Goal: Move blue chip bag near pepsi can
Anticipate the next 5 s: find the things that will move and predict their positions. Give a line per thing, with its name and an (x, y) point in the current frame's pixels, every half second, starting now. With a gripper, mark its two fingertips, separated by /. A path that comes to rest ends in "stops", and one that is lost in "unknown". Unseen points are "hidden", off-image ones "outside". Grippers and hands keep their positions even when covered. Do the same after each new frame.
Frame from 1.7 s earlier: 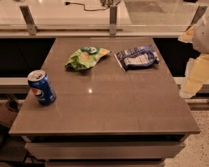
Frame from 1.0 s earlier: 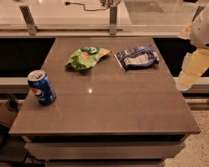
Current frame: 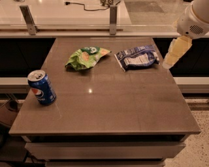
robot gripper with yellow fingers: (166, 67)/(173, 24) (159, 66)/(167, 29) (152, 65)/(161, 33) (147, 66)/(157, 36) (144, 66)/(153, 38) (141, 68)/(149, 43) (138, 69)/(144, 48) (137, 66)/(140, 54) (137, 64)/(137, 58) stops

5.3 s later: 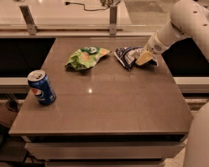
blue chip bag: (136, 57) (141, 58) (142, 58) (138, 60) (130, 65) (122, 68) (118, 71) (113, 74) (105, 78) (92, 83) (81, 88)
robot gripper with yellow fingers: (137, 63)/(137, 59) (143, 64)/(143, 59) (144, 64)/(144, 59) (140, 67)/(141, 61) (133, 72)/(133, 66) (126, 76)/(126, 70) (122, 79)/(122, 72) (118, 81)/(119, 75) (111, 85)/(111, 79) (98, 90)/(99, 83) (87, 95)/(88, 88)

